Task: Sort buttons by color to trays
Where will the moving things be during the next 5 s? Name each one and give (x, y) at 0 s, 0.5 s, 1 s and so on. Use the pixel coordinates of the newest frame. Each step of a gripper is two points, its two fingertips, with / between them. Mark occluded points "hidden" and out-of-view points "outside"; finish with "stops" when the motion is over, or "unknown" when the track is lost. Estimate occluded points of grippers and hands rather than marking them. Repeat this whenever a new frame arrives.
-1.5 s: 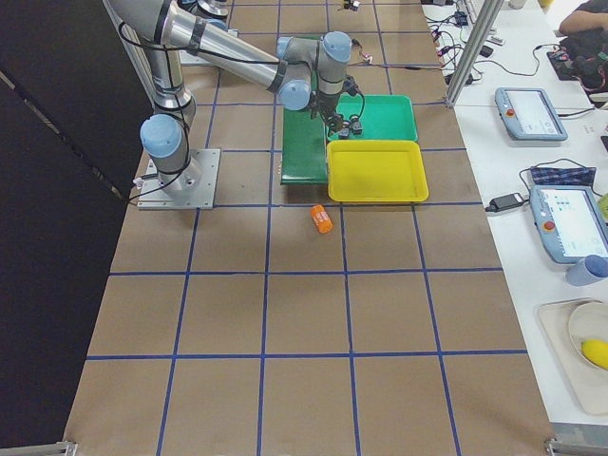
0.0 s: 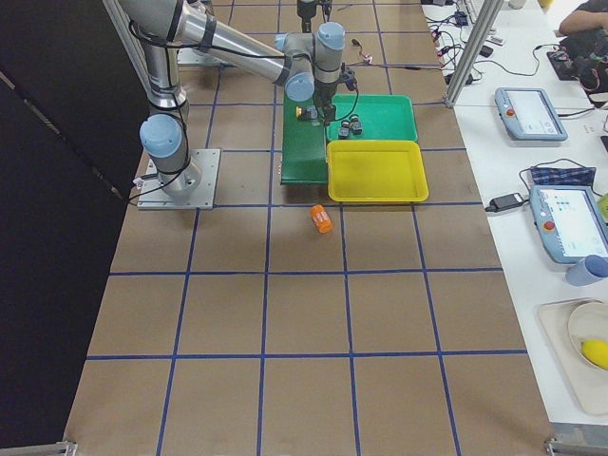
yellow push button: (305, 113) (306, 117) (307, 119) (310, 121) (345, 124) (359, 139) (368, 151) stops
plain orange cylinder: hidden hidden hidden hidden (304, 90) (304, 93) (304, 95) (304, 97) (304, 100) (304, 104) (304, 108)
robot's left gripper: (304, 45)/(305, 49) (307, 33)/(309, 44) (311, 3)/(313, 14) outside outside outside outside stops
robot's right gripper: (318, 108)/(326, 125) (315, 105)/(323, 122) (310, 113)/(315, 126) (318, 117)/(320, 123) (353, 119)/(355, 126) (368, 136)/(370, 143) (363, 123)/(368, 140) (339, 105)/(345, 123) (314, 102)/(320, 119) (301, 109)/(307, 126) (299, 110)/(306, 127)

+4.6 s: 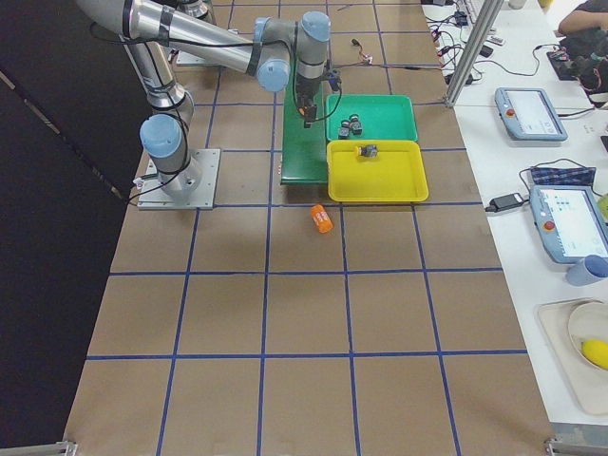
plain orange cylinder: (304, 105) (304, 108) (304, 111) (304, 114) (304, 117) (304, 120) (304, 123) (304, 126) (304, 129) (304, 132) (305, 135)

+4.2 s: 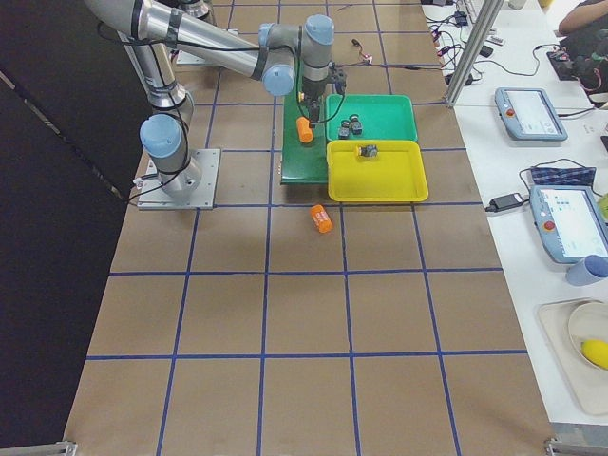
yellow push button: (306, 97) (306, 100) (306, 102) (306, 105) (307, 109) (307, 112) (307, 116) (308, 118) (310, 121) (328, 128) (347, 136)
plain orange cylinder: (304, 130) (304, 133) (305, 136) (305, 140) (305, 144) (305, 147) (305, 150) (305, 153) (305, 156) (305, 160) (305, 164)
robot's right gripper: (309, 109)/(311, 127) (308, 109)/(311, 128) (308, 109)/(311, 128) (308, 109)/(311, 128) (308, 109)/(311, 128) (309, 111)/(311, 129) (313, 106)/(317, 124) (317, 109)/(321, 126) (311, 115)/(315, 131) (314, 122)/(315, 130) (343, 123)/(346, 131)

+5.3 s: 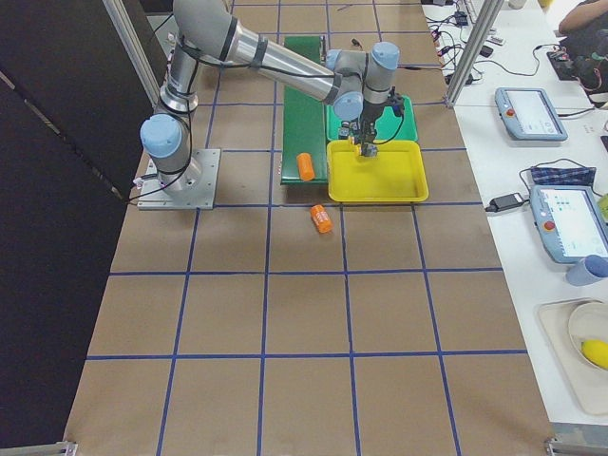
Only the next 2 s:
yellow push button: (359, 141) (361, 149) (364, 157) stops
plain orange cylinder: (305, 166) (305, 178) (306, 189) (305, 202) (304, 214)
robot's right gripper: (361, 137)/(363, 145) (366, 131)/(370, 147) (358, 88)/(364, 105) (334, 57)/(338, 75) (324, 56)/(326, 74)

